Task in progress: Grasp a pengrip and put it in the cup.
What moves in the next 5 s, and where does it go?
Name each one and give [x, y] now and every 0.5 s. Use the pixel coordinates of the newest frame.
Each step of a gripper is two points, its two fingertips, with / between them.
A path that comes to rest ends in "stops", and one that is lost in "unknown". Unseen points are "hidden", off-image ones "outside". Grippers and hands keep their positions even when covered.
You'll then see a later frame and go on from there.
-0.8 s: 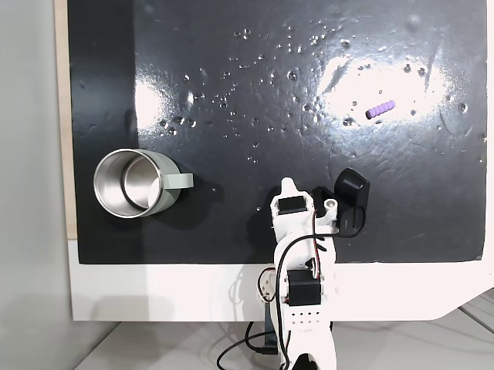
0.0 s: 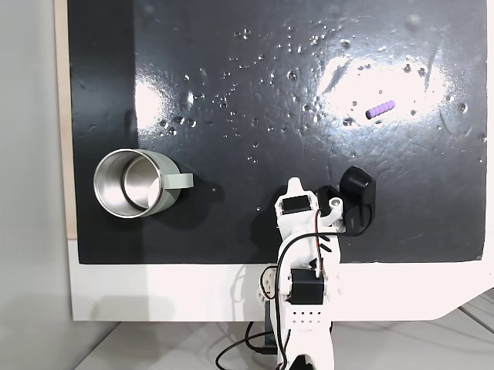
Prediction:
gripper: [302, 181]/[302, 181] [332, 164]/[332, 164] [357, 148]/[357, 145] [370, 135]/[368, 123] [385, 125]/[382, 112] [397, 118]/[396, 101] [391, 119]/[390, 102] [381, 124]/[378, 107] [382, 124]/[382, 123] [362, 116]/[362, 115] [278, 127]/[278, 126]

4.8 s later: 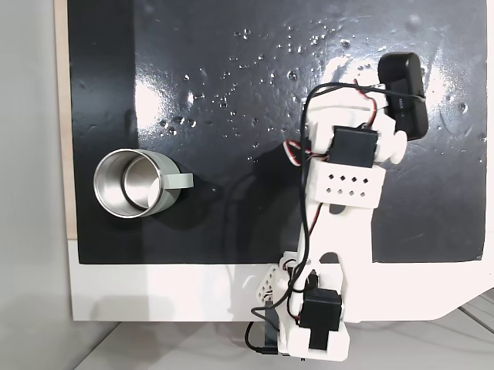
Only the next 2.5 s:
gripper: [319, 119]/[319, 118] [212, 139]/[212, 138] [146, 158]/[145, 157] [136, 170]/[135, 169] [135, 178]/[108, 168] [135, 178]/[101, 166]

